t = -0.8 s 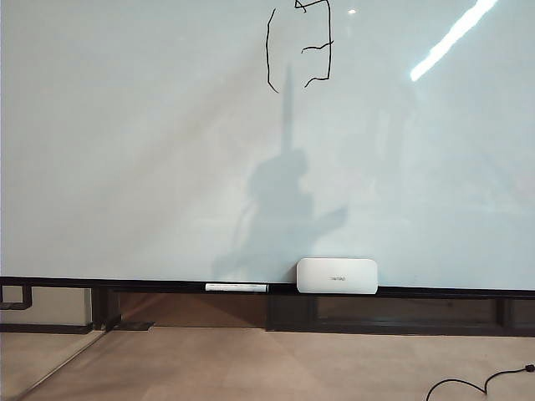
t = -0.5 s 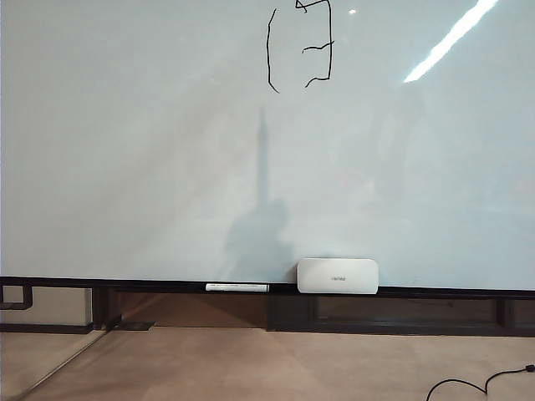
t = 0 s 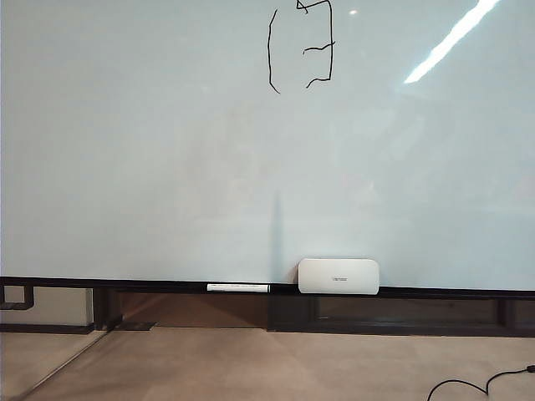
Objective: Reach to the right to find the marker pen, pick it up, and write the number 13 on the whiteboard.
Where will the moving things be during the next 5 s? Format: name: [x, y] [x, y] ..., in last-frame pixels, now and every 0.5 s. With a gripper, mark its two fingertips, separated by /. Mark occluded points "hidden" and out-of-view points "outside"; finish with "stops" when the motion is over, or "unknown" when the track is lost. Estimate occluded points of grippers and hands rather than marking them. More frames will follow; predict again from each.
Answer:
white marker with black tip: hidden hidden hidden hidden hidden [487, 43] [486, 66] [485, 93] [487, 120] [487, 129] [487, 129]
robot's right gripper: outside outside outside outside [530, 19]/outside [530, 68]/outside [532, 87]/outside outside outside outside outside

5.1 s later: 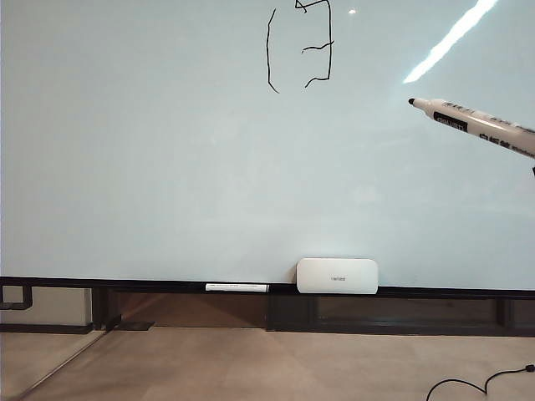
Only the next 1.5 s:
white marker with black tip: [487, 129] [494, 123] [524, 99] hidden

